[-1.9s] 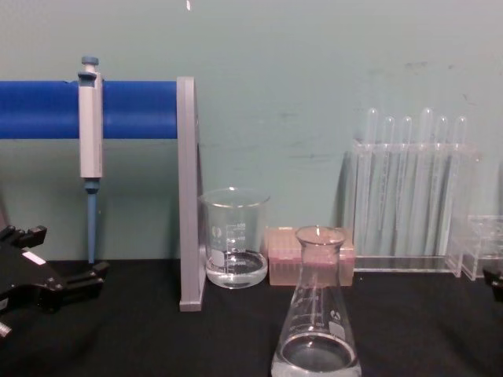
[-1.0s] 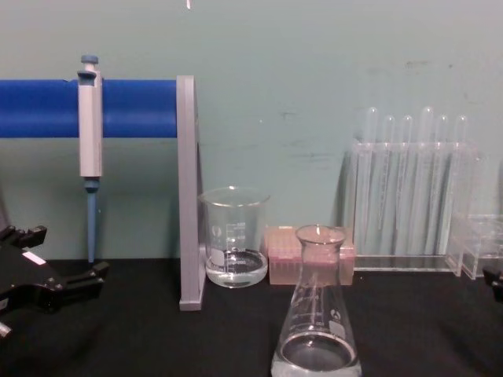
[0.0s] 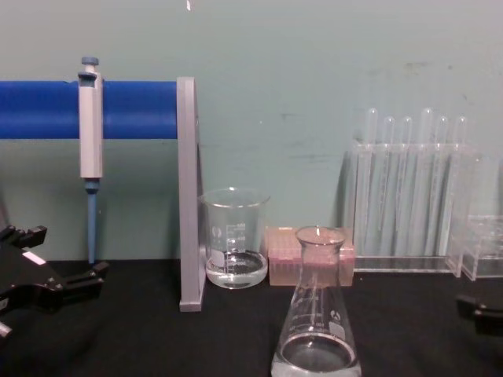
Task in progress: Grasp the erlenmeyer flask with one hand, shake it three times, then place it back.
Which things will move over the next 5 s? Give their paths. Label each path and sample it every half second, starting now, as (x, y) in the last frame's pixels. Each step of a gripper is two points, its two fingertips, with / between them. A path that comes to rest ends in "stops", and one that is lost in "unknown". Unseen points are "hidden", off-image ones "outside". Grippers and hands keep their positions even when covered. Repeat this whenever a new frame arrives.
robot's right gripper: (462, 302)/outside (400, 303)/(442, 262) (357, 287)/(394, 251) (329, 276)/(364, 242) (307, 268)/(341, 235) (297, 270)/(330, 238) (289, 273)/(323, 241) (290, 272)/(324, 241) (291, 272)/(324, 241) (296, 265)/(316, 247) (299, 263)/(315, 249)

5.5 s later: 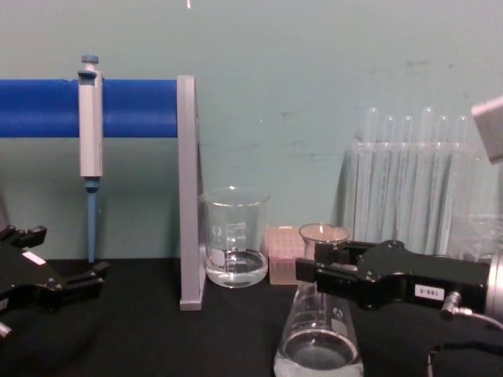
glass erlenmeyer flask: (320, 310) (343, 275) (367, 241) (385, 221) (394, 222) (404, 224) (377, 230) (317, 254) (293, 265) (318, 252) (410, 232)
robot's right gripper: (300, 263)/(315, 249) (312, 245)/(329, 234) (345, 192)/(366, 182) (389, 153)/(413, 148) (397, 161)/(422, 157) (393, 164)/(418, 159) (365, 171)/(389, 164) (302, 190)/(323, 180) (275, 200)/(296, 187) (302, 189)/(324, 178) (388, 169)/(412, 161)

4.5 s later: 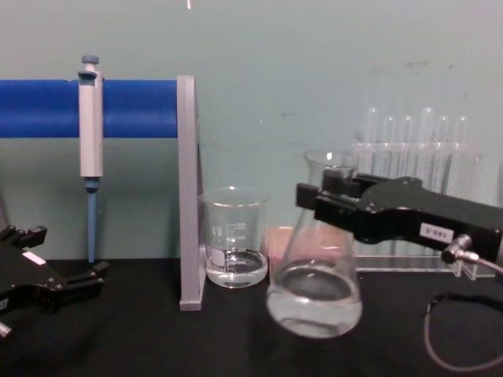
glass erlenmeyer flask: (318, 252) (410, 232) (478, 226) (484, 228) (404, 237) (327, 256) (310, 259) (350, 242) (403, 231) (444, 229) (376, 233)
robot's right gripper: (302, 189)/(324, 178) (388, 169)/(412, 161) (485, 169)/outside (481, 171)/outside (393, 178)/(417, 169) (307, 195)/(328, 184) (287, 200)/(307, 187) (326, 184)/(347, 175) (421, 173)/(445, 167) (432, 172)/(456, 166) (363, 176)/(385, 167)

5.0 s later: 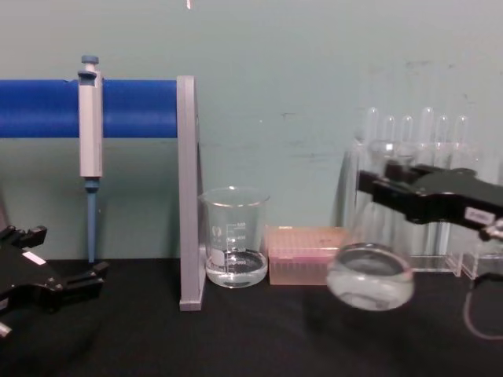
glass erlenmeyer flask: (376, 233) (343, 244) (310, 254) (302, 260) (303, 263) (303, 271) (302, 286) (299, 303) (297, 308) (295, 311) (294, 313)
robot's right gripper: (363, 176)/(385, 167) (295, 190)/(315, 178) (287, 193)/(307, 181) (285, 198)/(305, 186) (287, 200)/(306, 189) (286, 211)/(305, 199) (283, 226)/(301, 214) (278, 249)/(296, 236) (275, 257)/(293, 243) (272, 264)/(290, 250) (272, 267)/(289, 253)

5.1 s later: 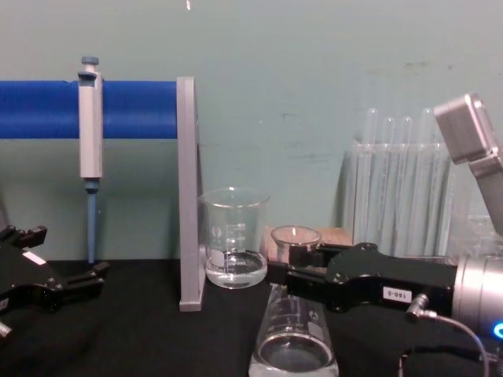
robot's right gripper: (272, 268)/(289, 253) (273, 268)/(290, 254) (273, 269)/(290, 255) (271, 275)/(292, 257) (263, 280)/(301, 249) (262, 279)/(301, 247) (269, 284)/(306, 250) (325, 294)/(359, 258) (399, 242)/(446, 224) (394, 240)/(444, 225) (388, 242)/(437, 228)

